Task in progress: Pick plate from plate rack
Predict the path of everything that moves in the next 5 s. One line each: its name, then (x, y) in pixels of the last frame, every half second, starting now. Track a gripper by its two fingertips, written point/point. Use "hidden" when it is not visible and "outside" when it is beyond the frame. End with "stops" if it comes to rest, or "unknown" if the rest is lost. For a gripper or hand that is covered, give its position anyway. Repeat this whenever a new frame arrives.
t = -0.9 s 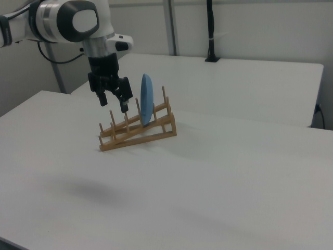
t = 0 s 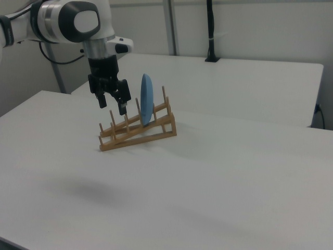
blue plate: (147, 100) (147, 100) (147, 100) (147, 100) (147, 100) (147, 100) (147, 100) (147, 97) (146, 91) (146, 85) (141, 94)
wooden plate rack: (139, 126) (139, 126) (139, 126) (139, 126) (139, 126) (139, 126) (139, 126) (139, 125) (137, 123) (136, 121) (134, 122)
gripper: (122, 114)/(104, 108) (123, 111)/(105, 105) (126, 111)/(108, 105) (127, 104)/(109, 98) (131, 100)/(113, 94) (143, 95)/(125, 90) (141, 80)/(125, 81) (154, 77)/(141, 79) (154, 80)/(146, 81) (150, 75)/(148, 76) (143, 46)/(142, 46)

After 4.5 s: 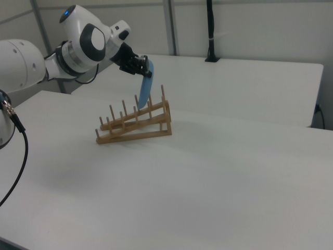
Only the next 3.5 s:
blue plate: (146, 84) (141, 95) (135, 105) (131, 117) (136, 144) (140, 171) stops
gripper: (149, 74)/(148, 75) (142, 44)/(141, 44) (155, 69)/(153, 68) (154, 124)/(152, 123) (161, 168)/(159, 166) (165, 179)/(158, 175) (178, 169)/(155, 158) (128, 123)/(106, 117)

